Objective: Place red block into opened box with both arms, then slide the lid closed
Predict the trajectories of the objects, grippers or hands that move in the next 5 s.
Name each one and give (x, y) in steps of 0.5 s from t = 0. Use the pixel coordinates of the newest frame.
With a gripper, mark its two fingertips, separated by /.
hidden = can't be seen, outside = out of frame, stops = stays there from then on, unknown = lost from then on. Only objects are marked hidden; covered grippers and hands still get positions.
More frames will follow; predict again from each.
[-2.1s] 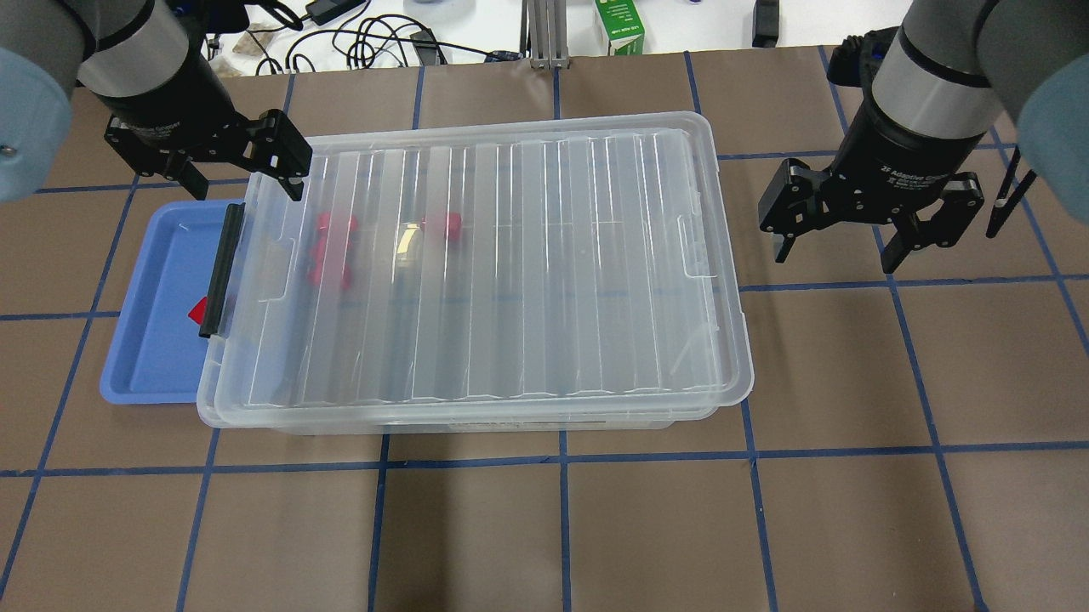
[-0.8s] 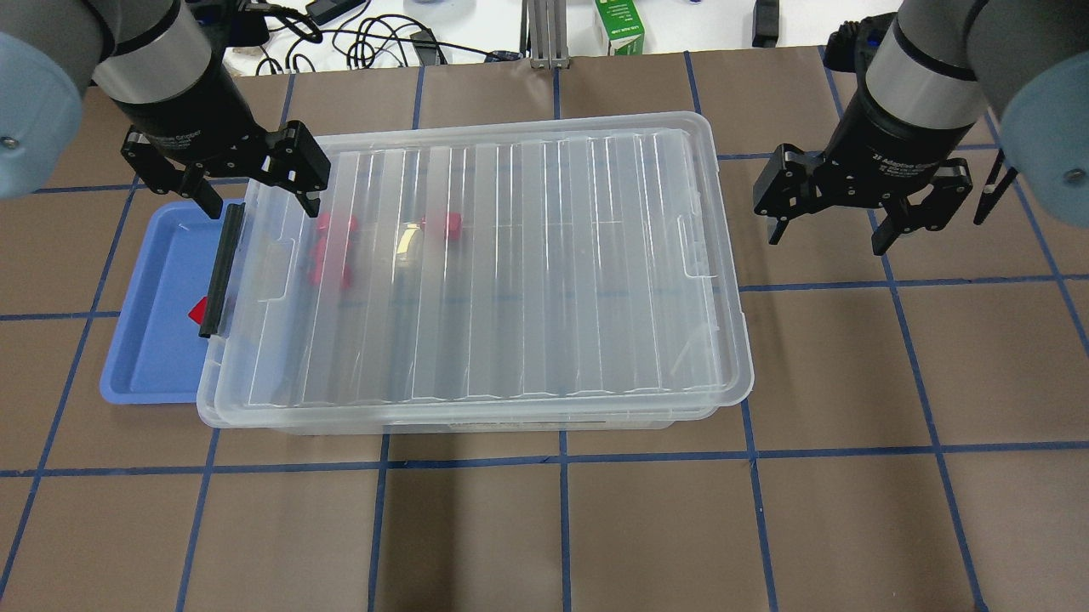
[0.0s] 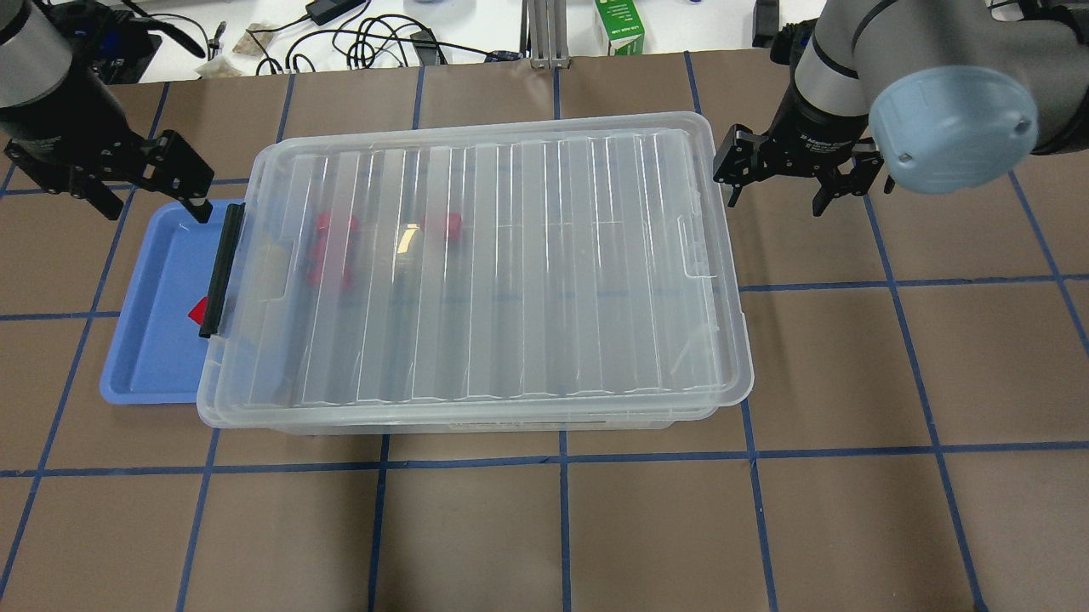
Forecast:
clear plastic lid: (485, 267) (485, 267) (485, 267) (485, 267) (485, 267) (492, 266) (503, 265) (530, 263) (561, 262) (608, 259) (640, 256)
red block: (204, 313) (204, 313) (204, 313) (204, 313) (204, 313) (204, 313) (204, 313) (203, 307) (195, 290) (166, 261) (178, 224)
robot's left gripper: (122, 214)/(205, 216) (77, 247)/(138, 261) (115, 271)/(162, 293) (156, 280)/(197, 303) (178, 299)/(218, 320) (180, 306)/(223, 321) (194, 311)/(219, 321) (195, 306)/(211, 312) (183, 293)/(200, 299) (149, 266)/(167, 273) (151, 228)/(172, 235)
robot's right gripper: (735, 200)/(812, 209) (723, 212)/(798, 219) (717, 216)/(791, 223) (713, 220)/(785, 228) (712, 223)/(784, 231) (713, 225)/(785, 232) (726, 225)/(798, 230) (751, 218)/(823, 222) (781, 214)/(854, 215) (825, 208)/(898, 209) (861, 205)/(935, 202)

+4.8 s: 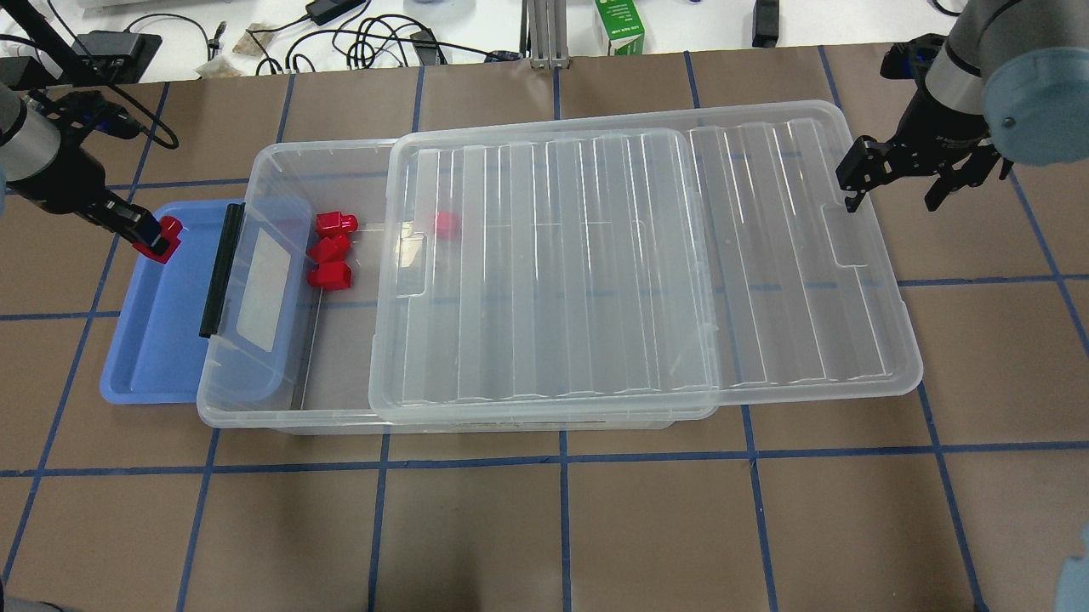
clear plastic lid: (635, 257) (649, 255) (657, 255) stops
red block: (160, 238) (206, 202) (275, 231) (332, 266) (343, 292) (361, 314) (369, 325) stops
robot's left gripper: (144, 242)/(163, 249) (185, 205)/(207, 212) (281, 225)/(305, 229) (320, 271)/(343, 274) (327, 294)/(350, 296) (324, 295)/(354, 298) (305, 274)/(354, 279) (268, 209)/(338, 213) (240, 165)/(326, 172) (220, 175)/(308, 181) (219, 180)/(305, 185)
robot's right gripper: (851, 206)/(925, 204) (866, 203)/(940, 200) (873, 202)/(948, 198) (884, 204)/(958, 200) (883, 201)/(958, 198) (889, 187)/(965, 182) (903, 166)/(985, 161) (925, 161)/(1012, 155) (941, 178)/(1024, 170) (937, 203)/(1014, 196) (918, 226)/(991, 221)

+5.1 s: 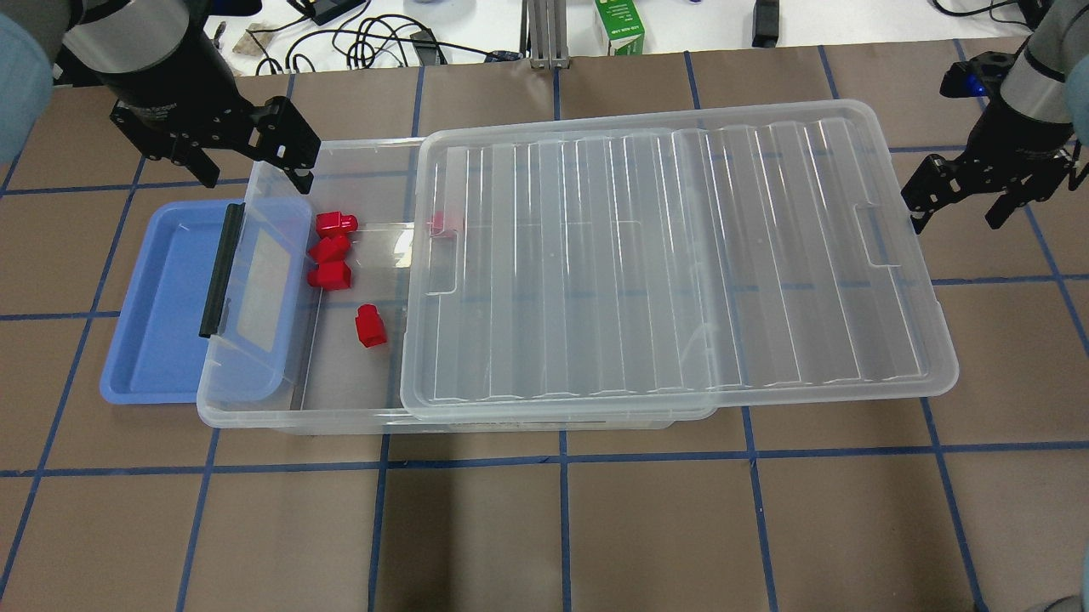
clear plastic lid: (665, 255) (651, 256) (608, 260) (553, 263) (509, 265) (497, 265) stops
robot's left gripper: (219, 180)/(305, 185) (214, 180)/(301, 184) (213, 179)/(300, 184) (207, 182)/(295, 187) (195, 182)/(284, 188) (189, 180)/(279, 186) (184, 179)/(274, 185) (178, 179)/(270, 185) (172, 178)/(264, 184) (172, 180)/(264, 185) (182, 181)/(272, 186)
robot's right gripper: (915, 227)/(989, 222) (901, 228)/(974, 225) (851, 225)/(926, 225) (794, 224)/(868, 228) (755, 228)/(828, 235) (743, 228)/(816, 237) (740, 228)/(813, 237) (751, 195)/(828, 203) (779, 196)/(872, 206) (786, 261)/(884, 271) (785, 264)/(884, 274)

